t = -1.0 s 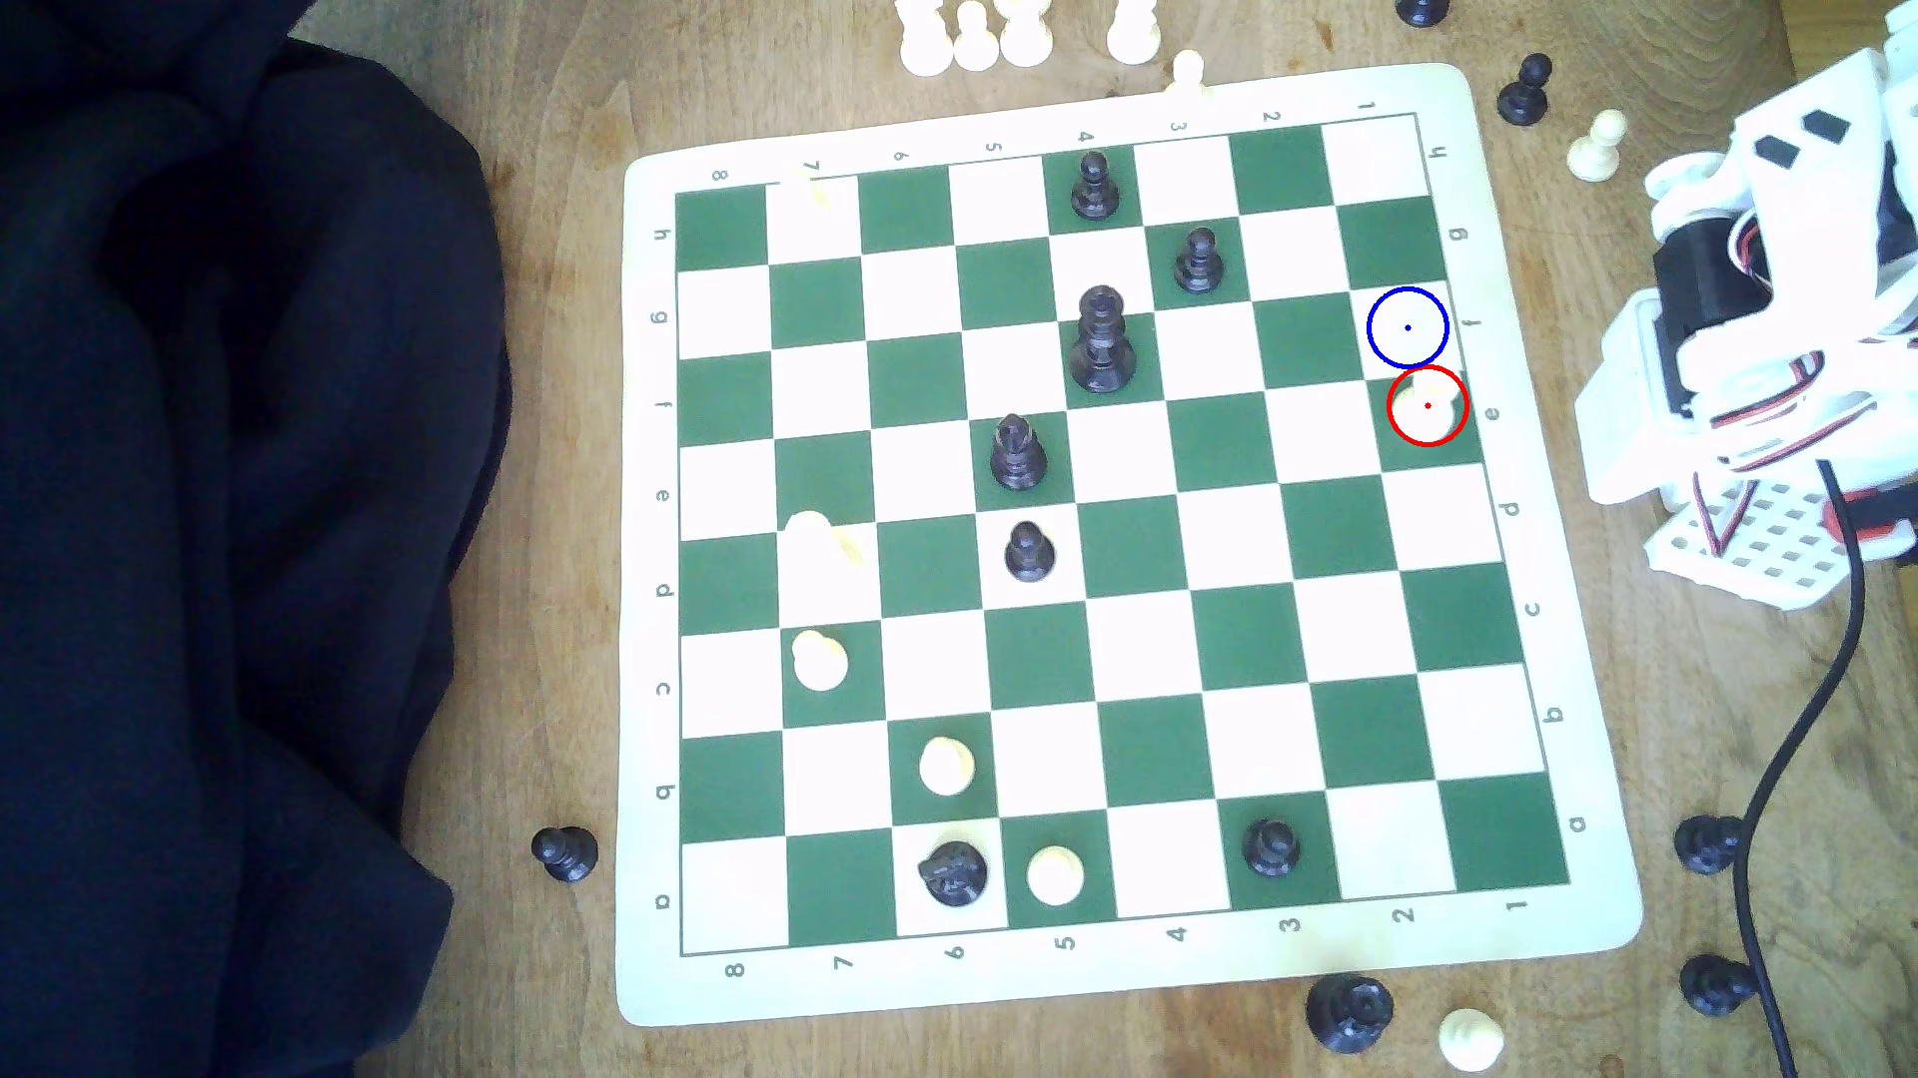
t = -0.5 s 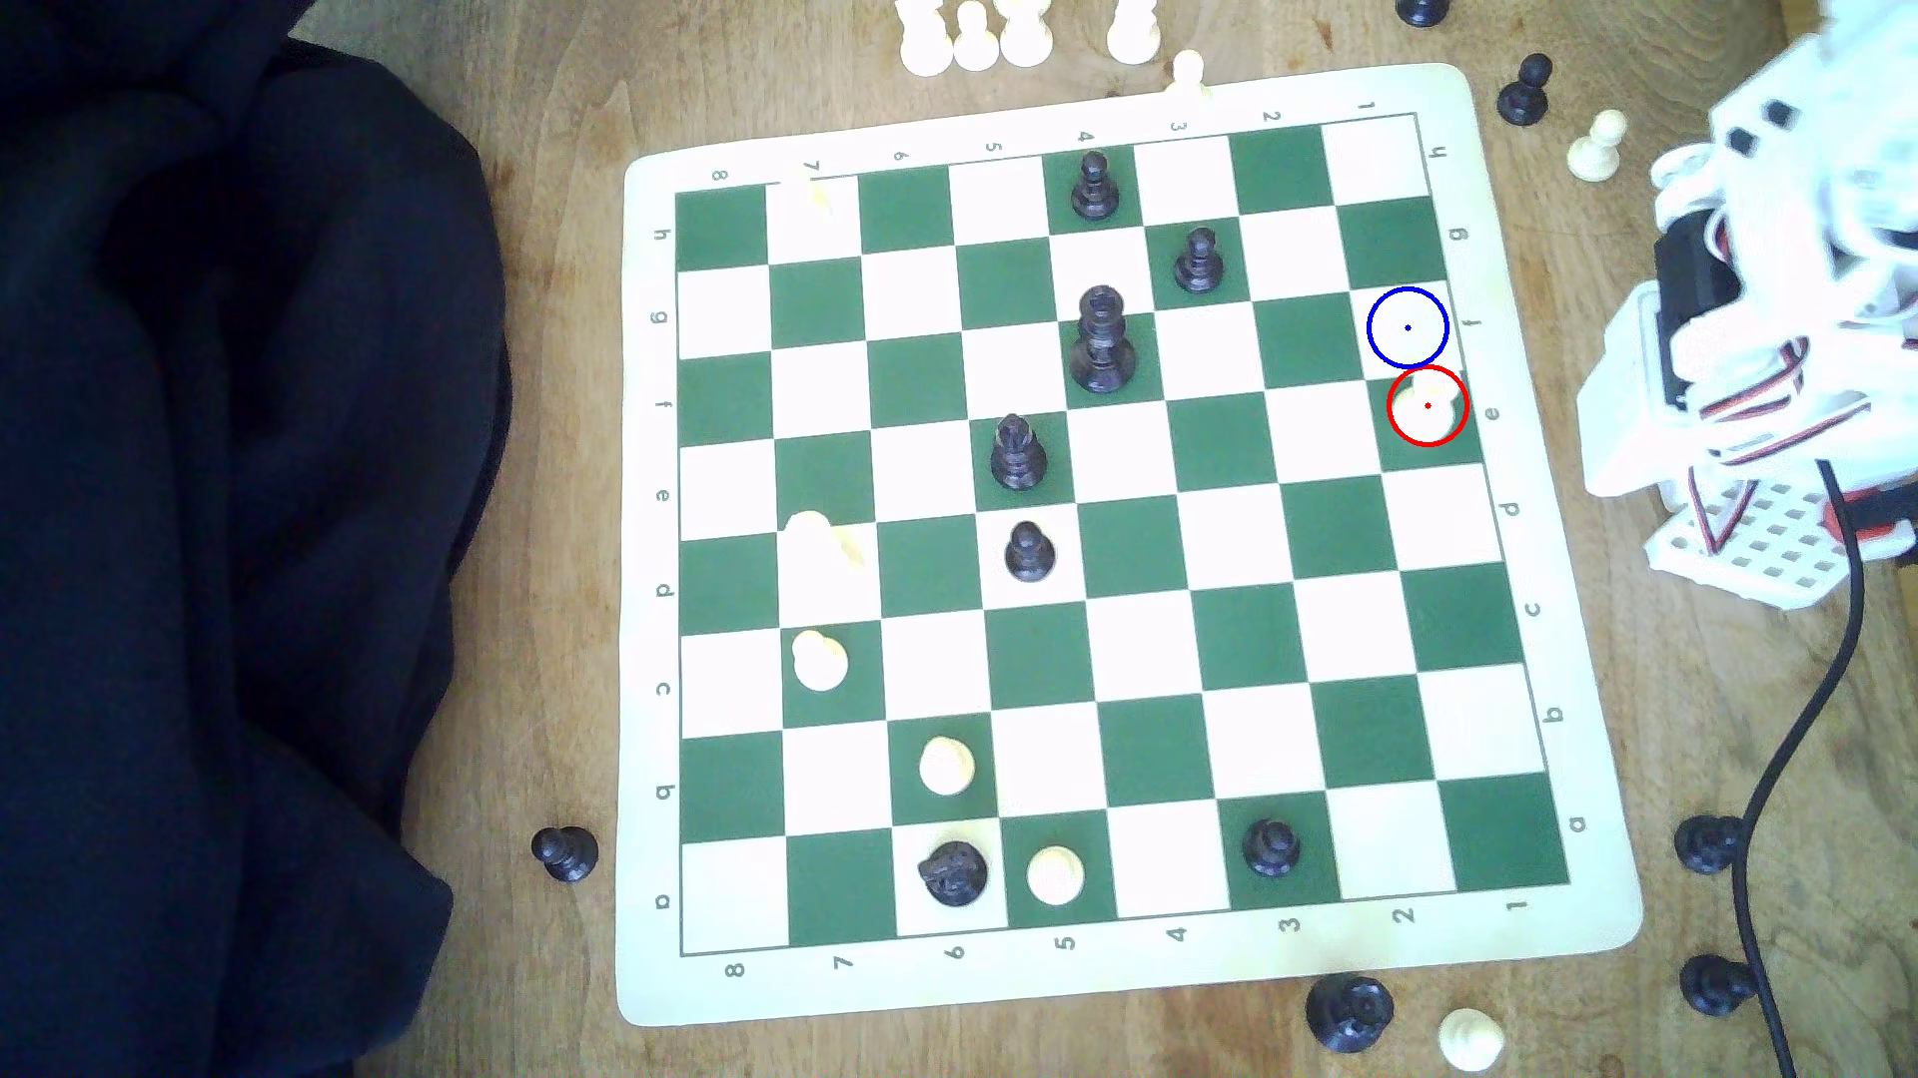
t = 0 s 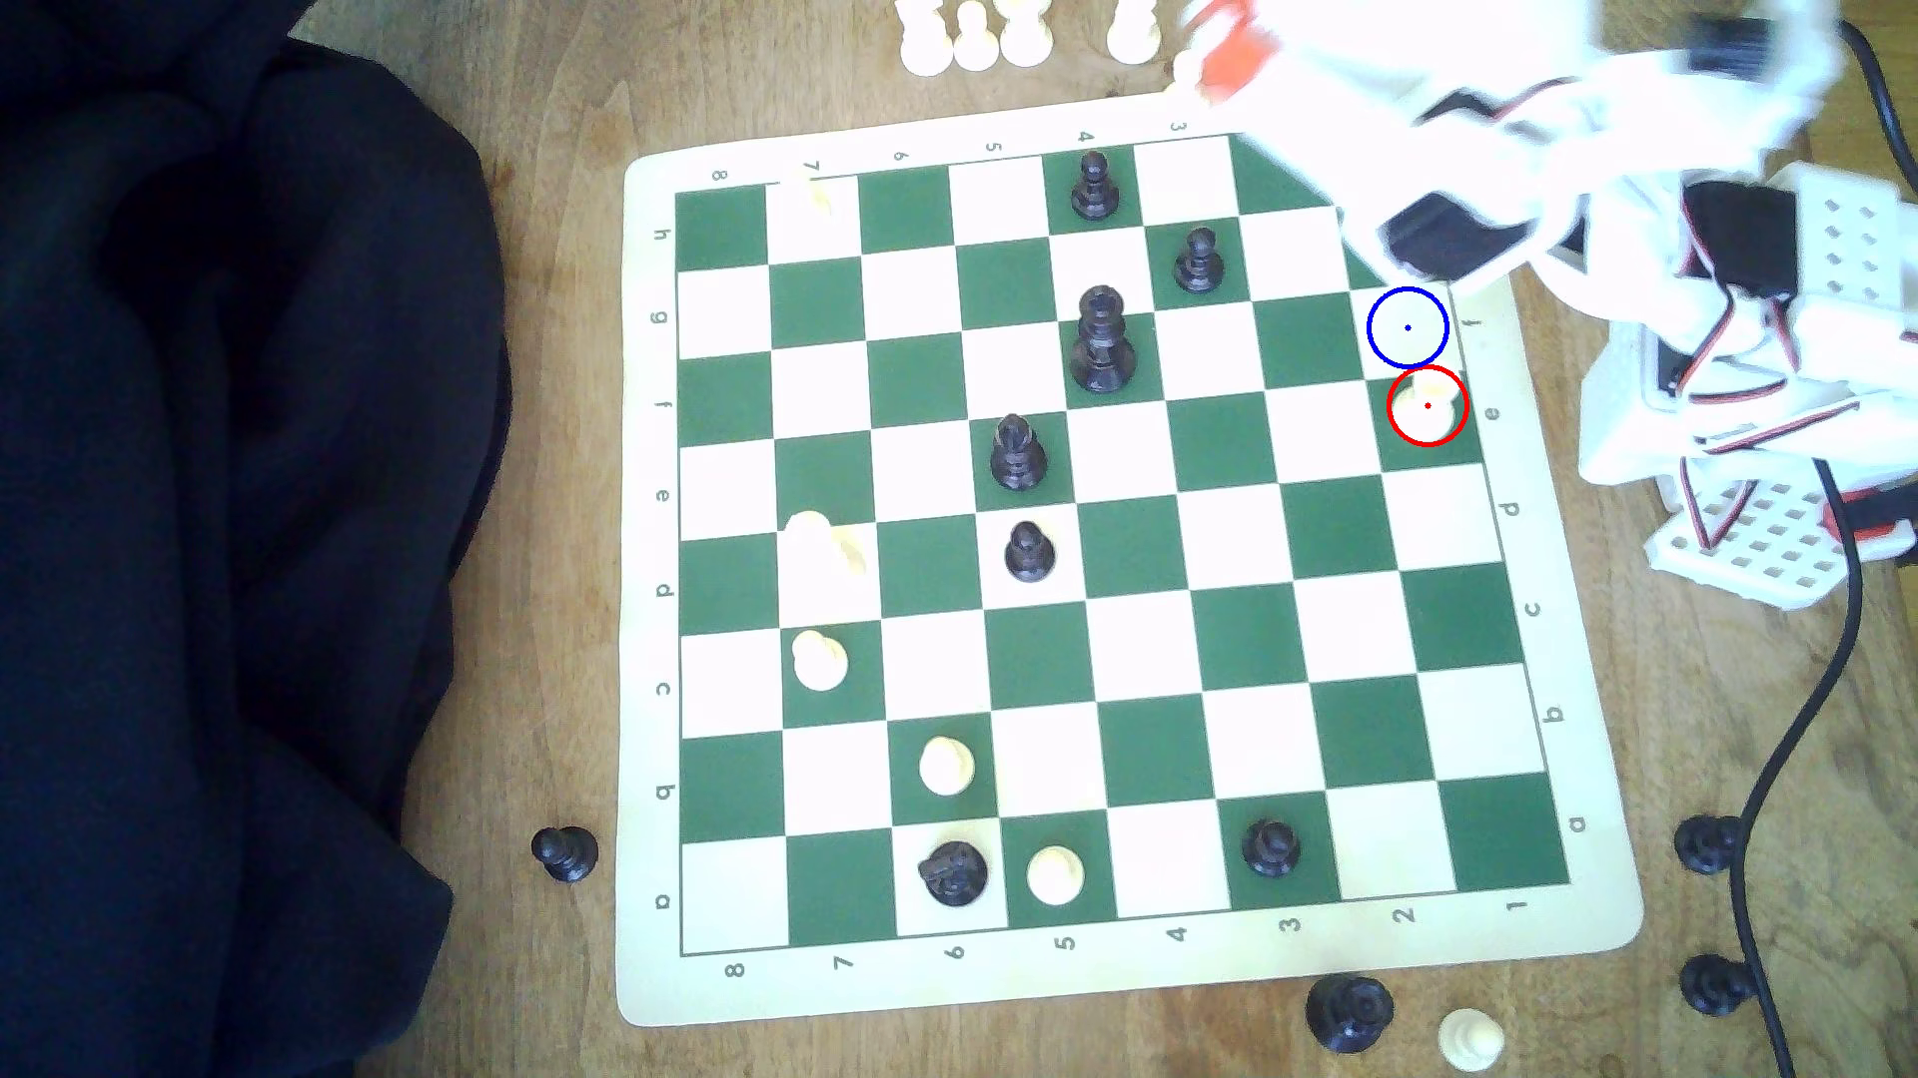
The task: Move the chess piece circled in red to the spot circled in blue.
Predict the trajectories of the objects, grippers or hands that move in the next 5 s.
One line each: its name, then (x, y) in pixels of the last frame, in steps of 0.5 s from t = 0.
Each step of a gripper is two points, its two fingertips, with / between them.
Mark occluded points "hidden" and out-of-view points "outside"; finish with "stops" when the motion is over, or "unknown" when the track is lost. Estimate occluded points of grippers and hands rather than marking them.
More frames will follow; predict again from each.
white chess piece: (1427, 404) (1427, 404) (1427, 404) (1427, 404) (1427, 404) (1427, 404) (1427, 404) (1424, 387) (1420, 358) (1415, 329) (1410, 323)
gripper: (1193, 24)/(1193, 24) (1312, 209)/(1312, 209) (1425, 307)/(1413, 352) (1473, 342)/(1464, 405) (1442, 362)/(1433, 427) (1422, 370)/(1413, 429) (1431, 374)/(1425, 412) (1422, 372)/(1418, 397) (1423, 389)/(1422, 412) (1403, 290)/(1398, 312) (1410, 292)/(1405, 314)

